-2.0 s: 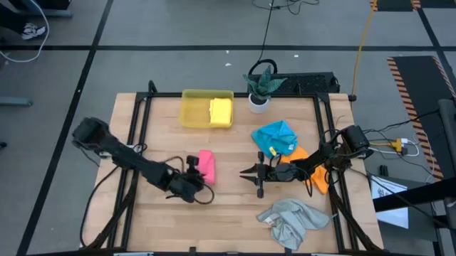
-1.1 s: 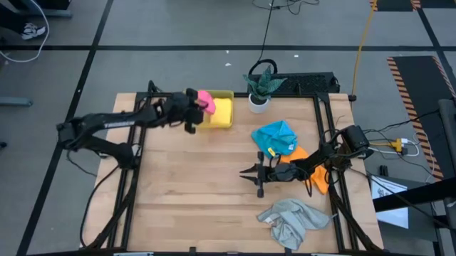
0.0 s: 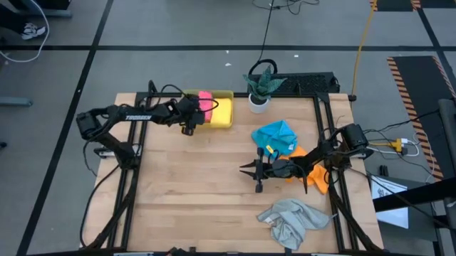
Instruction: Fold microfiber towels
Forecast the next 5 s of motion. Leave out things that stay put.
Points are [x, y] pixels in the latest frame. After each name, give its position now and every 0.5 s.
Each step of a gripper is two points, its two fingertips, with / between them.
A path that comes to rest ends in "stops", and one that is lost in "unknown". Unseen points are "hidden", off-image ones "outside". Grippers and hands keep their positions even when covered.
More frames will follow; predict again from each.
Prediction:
pink microfiber towel: [204, 107] [202, 112] [204, 113] [204, 115] [203, 115] [202, 115] [198, 116] [198, 116] [203, 117] stops
robot's left gripper: [200, 110]/[199, 120] [199, 101]/[200, 105] [207, 110]/[207, 110] [210, 105]/[210, 105] [192, 111]/[192, 111] [199, 111]/[199, 111] [193, 107]/[193, 107] [189, 118]/[189, 118] [198, 117]/[199, 117] [196, 124]/[196, 124] [204, 120]/[205, 120]
robot's right gripper: [239, 170]/[240, 167] [240, 172]/[240, 169] [240, 172]/[240, 170] [240, 174]/[240, 172] [240, 175]/[240, 173] [240, 145]/[240, 144] [242, 130]/[242, 130] [242, 128]/[242, 128] [242, 127]/[242, 127] [237, 131]/[237, 131] [236, 131]/[236, 131]

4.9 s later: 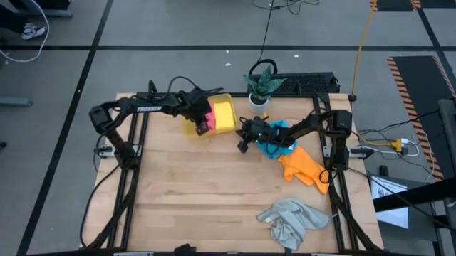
robot's left gripper: [206, 121]/[206, 121] [196, 120]/[196, 120] [202, 126]/[202, 126] [196, 127]/[196, 127] [205, 122]/[205, 123] [193, 124]/[194, 124] [204, 110]/[204, 110] [210, 113]/[210, 113] [211, 109]/[211, 109] [208, 140]/[208, 140] [203, 137]/[204, 138]
robot's right gripper: [236, 132]/[236, 132] [240, 131]/[240, 131] [238, 136]/[238, 136] [241, 126]/[241, 126] [236, 126]/[236, 126] [242, 127]/[242, 127] [246, 136]/[246, 136] [250, 138]/[250, 138] [251, 141]/[251, 141] [261, 151]/[261, 151] [261, 135]/[263, 130]

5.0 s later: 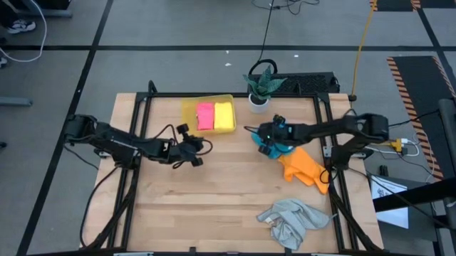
blue microfiber towel: [274, 140] [265, 142] [248, 155] [222, 186] [229, 180] [236, 174] [242, 169] [247, 163] [247, 163] [246, 166] [245, 169]
robot's left gripper: [203, 137]/[204, 138] [208, 133]/[209, 138] [207, 143]/[210, 150] [206, 162]/[209, 169] [210, 168]/[211, 175] [215, 172]/[215, 179] [212, 176]/[211, 183] [215, 179]/[214, 186] [222, 169]/[220, 174] [227, 177]/[227, 178] [217, 181]/[214, 188]
robot's right gripper: [261, 135]/[263, 130] [264, 127]/[264, 126] [246, 145]/[246, 145] [249, 162]/[249, 161] [271, 138]/[272, 135] [256, 181]/[256, 175] [257, 192]/[257, 188] [254, 185]/[254, 181] [252, 194]/[251, 190] [254, 205]/[252, 201] [258, 196]/[257, 192]

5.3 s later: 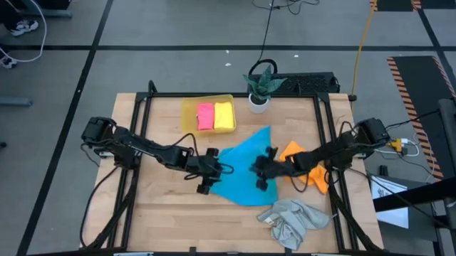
blue microfiber towel: [245, 171] [245, 188] [246, 189] [240, 171] [237, 160] [238, 156] [238, 156] [237, 157] [236, 165] [235, 165] [235, 161]
robot's left gripper: [223, 170]/[221, 181] [222, 165]/[222, 171] [236, 167]/[236, 171] [220, 136]/[221, 136] [205, 127]/[208, 130] [215, 159]/[216, 168] [224, 176]/[223, 181] [221, 175]/[221, 175] [219, 179]/[217, 188] [223, 186]/[220, 197] [223, 175]/[222, 182]
robot's right gripper: [250, 170]/[251, 167] [249, 191]/[249, 189] [249, 195]/[248, 193] [253, 182]/[253, 180] [255, 154]/[256, 153] [254, 182]/[254, 181] [250, 193]/[250, 191] [245, 183]/[245, 181] [249, 199]/[249, 198] [246, 169]/[246, 169] [250, 163]/[250, 163]

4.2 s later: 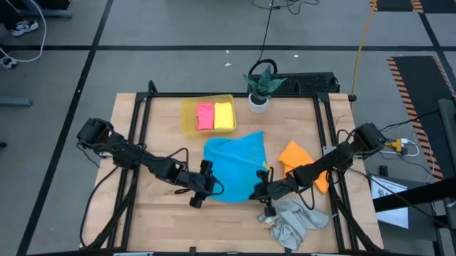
blue microfiber towel: [235, 168] [235, 164] [235, 160] [235, 158] [235, 159] [235, 159] [235, 159] [234, 161] [233, 170] [233, 176] [233, 172]
robot's left gripper: [218, 182]/[215, 194] [223, 182]/[222, 191] [221, 167]/[222, 175] [216, 167]/[216, 171] [215, 168]/[216, 169] [215, 167]/[215, 168] [213, 169]/[213, 170] [210, 176]/[210, 176] [204, 197]/[204, 198] [204, 200]/[204, 201] [206, 178]/[206, 178]
robot's right gripper: [248, 198]/[248, 198] [250, 163]/[250, 163] [250, 164]/[250, 164] [250, 166]/[250, 166] [250, 172]/[250, 168] [259, 185]/[260, 178] [261, 185]/[263, 181] [260, 182]/[260, 182] [267, 202]/[266, 202] [266, 214]/[264, 208] [259, 216]/[257, 209]

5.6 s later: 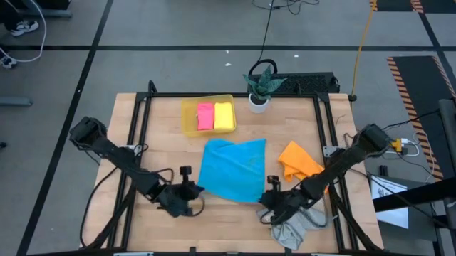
blue microfiber towel: [233, 170] [233, 201] [232, 197] [229, 184] [224, 170] [224, 171] [224, 169] [225, 165] stops
robot's left gripper: [205, 188]/[205, 188] [197, 208]/[197, 208] [200, 164]/[200, 164] [195, 139]/[196, 139] [197, 151]/[197, 151] [193, 163]/[193, 163] [194, 148]/[195, 148] [187, 123]/[187, 123] [210, 146]/[210, 146] [219, 163]/[218, 167] [217, 155]/[216, 163]
robot's right gripper: [258, 202]/[258, 201] [273, 208]/[273, 208] [270, 167]/[270, 167] [264, 135]/[264, 135] [259, 155]/[259, 155] [249, 172]/[249, 172] [254, 143]/[254, 143] [258, 126]/[258, 126] [250, 163]/[250, 163] [255, 170]/[255, 170] [251, 159]/[251, 159]

